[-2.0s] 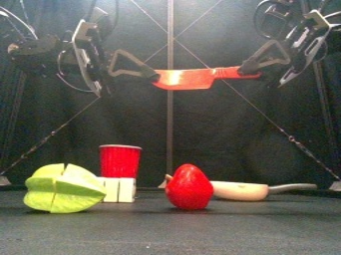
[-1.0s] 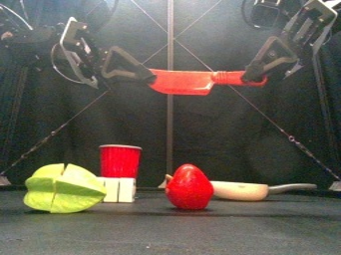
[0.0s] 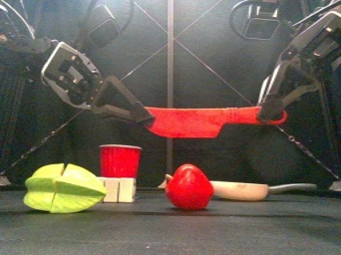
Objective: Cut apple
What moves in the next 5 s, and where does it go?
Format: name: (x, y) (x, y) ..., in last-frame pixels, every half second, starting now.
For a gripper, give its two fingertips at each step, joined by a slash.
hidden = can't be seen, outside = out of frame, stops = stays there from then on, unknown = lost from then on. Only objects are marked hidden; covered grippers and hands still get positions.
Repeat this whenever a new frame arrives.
red plastic knife: (209, 120) (210, 136) (211, 140) (211, 145) (211, 149) (209, 152) (211, 143) (213, 144) (216, 145) (217, 146) (218, 147)
left gripper: (155, 121)/(152, 118) (152, 138)/(150, 135) (152, 142)/(150, 139) (152, 145)/(150, 142) (152, 148)/(150, 145) (149, 153)/(148, 151) (156, 143)/(155, 140) (158, 146)/(156, 144) (160, 150)/(158, 147) (161, 152)/(159, 150) (160, 154)/(159, 151)
right gripper: (261, 119)/(259, 114) (265, 137)/(262, 132) (265, 141)/(262, 136) (266, 146)/(262, 141) (266, 150)/(263, 145) (263, 153)/(259, 149) (263, 146)/(260, 142) (265, 144)/(261, 140) (266, 143)/(263, 139) (267, 142)/(264, 138) (267, 145)/(264, 141)

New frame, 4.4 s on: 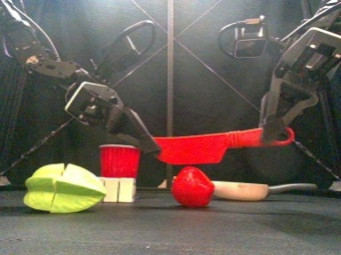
red plastic knife: (217, 145) (218, 147) (218, 148) (219, 149) (219, 147) (218, 147) (218, 147) (218, 147) (217, 147) (218, 151) (219, 155)
left gripper: (161, 152)/(159, 150) (160, 153)/(159, 151) (160, 154)/(158, 152) (160, 154)/(158, 151) (160, 152)/(158, 150) (159, 152)/(158, 150) (160, 152)/(158, 149) (160, 151)/(159, 149) (161, 152)/(159, 149) (161, 158)/(159, 155) (161, 162)/(160, 159)
right gripper: (267, 141)/(264, 137) (267, 144)/(264, 140) (267, 147)/(264, 143) (267, 148)/(264, 143) (268, 147)/(265, 142) (267, 146)/(264, 142) (266, 146)/(263, 142) (266, 146)/(263, 142) (265, 147)/(262, 142) (264, 151)/(261, 147) (266, 155)/(263, 150)

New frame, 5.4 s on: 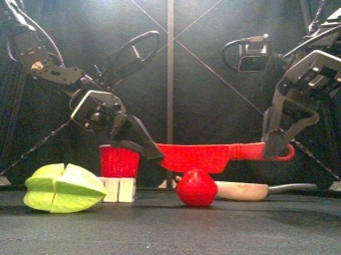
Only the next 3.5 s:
red plastic knife: (221, 155) (218, 161) (217, 167) (219, 171) (220, 174) (218, 178) stops
red toy apple: (197, 188) (197, 188) (197, 188) (197, 188) (198, 188) (208, 193) (217, 198) (216, 199)
left gripper: (164, 159)/(162, 157) (163, 165)/(161, 162) (163, 171)/(161, 168) (164, 176)/(162, 173) (164, 178)/(162, 176) (162, 183)/(161, 180) stops
right gripper: (268, 157)/(265, 152) (266, 162)/(263, 157) (264, 166)/(262, 161) (266, 170)/(264, 165) (267, 175)/(264, 170) (266, 180)/(263, 175) (264, 181)/(262, 176) (264, 177)/(261, 172)

